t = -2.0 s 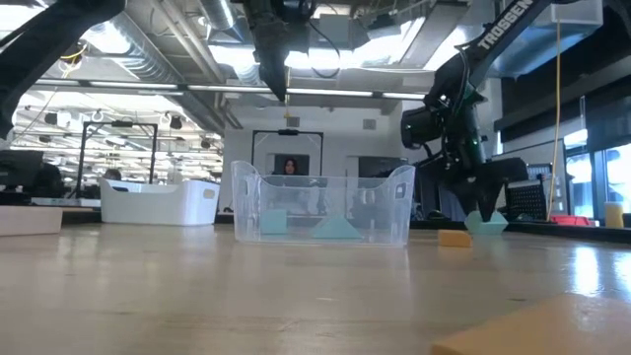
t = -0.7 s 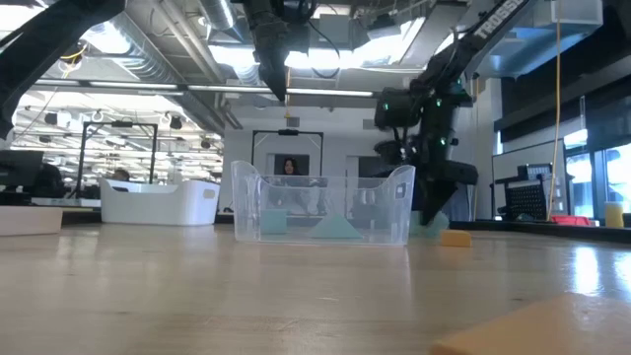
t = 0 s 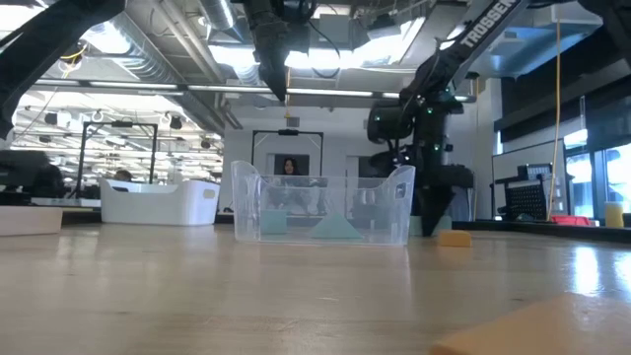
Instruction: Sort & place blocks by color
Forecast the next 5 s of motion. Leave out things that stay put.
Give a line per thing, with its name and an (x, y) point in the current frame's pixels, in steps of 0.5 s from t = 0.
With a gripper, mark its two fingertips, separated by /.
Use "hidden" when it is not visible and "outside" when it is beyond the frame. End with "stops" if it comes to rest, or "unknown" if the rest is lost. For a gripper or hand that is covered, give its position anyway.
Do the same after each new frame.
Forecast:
teal rectangular block: (428, 226) (400, 162) (364, 133) (358, 188) (363, 220) stops
teal triangular block: (334, 228) (334, 228) (334, 228) (334, 228) (319, 228) stops
robot's left gripper: (283, 98)/(284, 91) (276, 92)/(276, 82) (262, 47)/(258, 34) (237, 28)/(232, 13) (235, 33)/(231, 19) (201, 12)/outside (88, 67)/(99, 59) (56, 158)/(72, 153) (11, 193)/(31, 192) (36, 184)/(59, 181) outside/(27, 194)
robot's right gripper: (423, 232)/(417, 231) (394, 167)/(390, 169) (349, 120)/(344, 128) (345, 202)/(340, 204) (345, 199)/(338, 202) (310, 83)/(307, 96) outside/(322, 12) outside stops

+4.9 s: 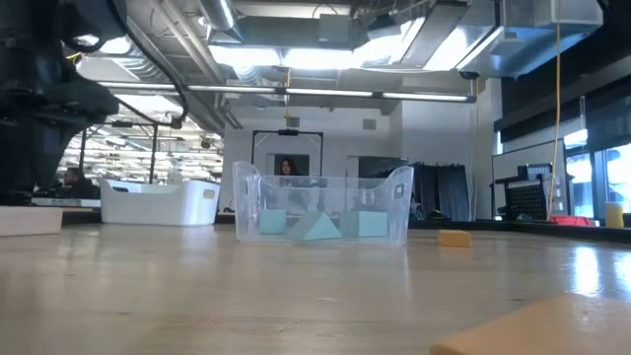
long pink block: (27, 221) (43, 201) (59, 181) (75, 161) (151, 26) (176, 3) hidden hidden hidden hidden hidden
robot's left gripper: outside/(29, 189) outside/(10, 224) outside (67, 166)/(76, 164) (152, 37)/(155, 18) (173, 6)/outside outside outside outside outside outside
robot's right gripper: outside outside outside outside (280, 8)/(264, 10) outside outside outside outside outside outside

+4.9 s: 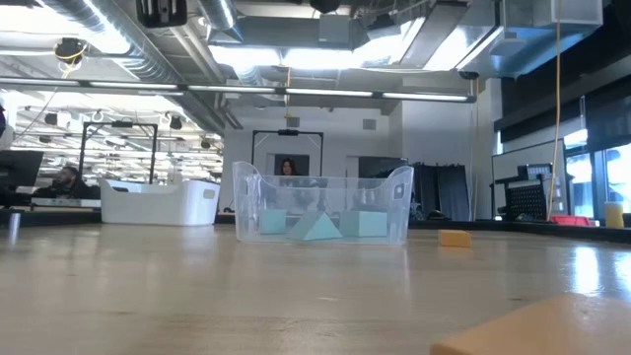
long pink block: hidden hidden hidden hidden hidden hidden (212, 2) (301, 4) (412, 7) hidden hidden
robot's left gripper: outside outside outside outside outside outside (144, 42)/(146, 8) (143, 37)/(148, 12) (144, 36)/(143, 15) stops
robot's right gripper: outside outside outside outside outside outside outside outside outside/(392, 1) outside outside

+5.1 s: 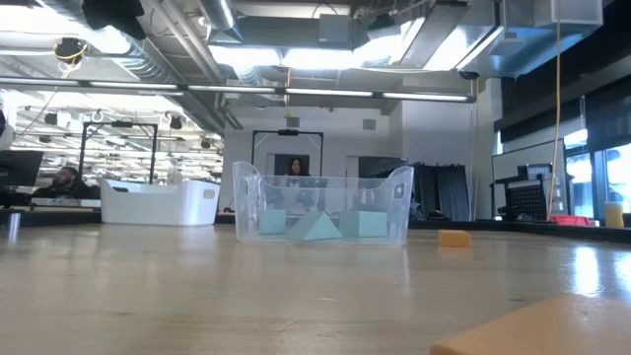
robot's left gripper: (144, 36)/(141, 14) (141, 33)/(137, 10) (141, 33)/(137, 10) (140, 33)/(137, 10) (131, 29)/(122, 1) (117, 26)/outside outside outside outside outside outside

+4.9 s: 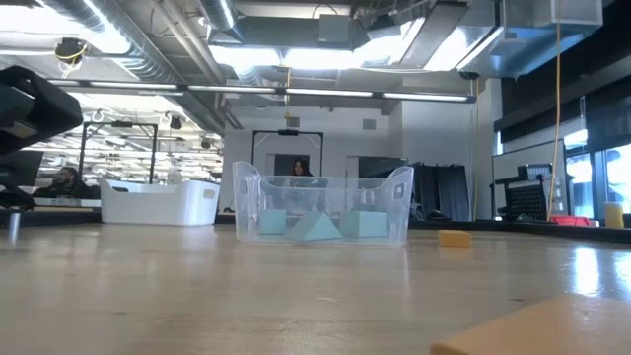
robot's left gripper: outside outside (113, 143)/(83, 113) outside outside outside outside outside outside outside outside

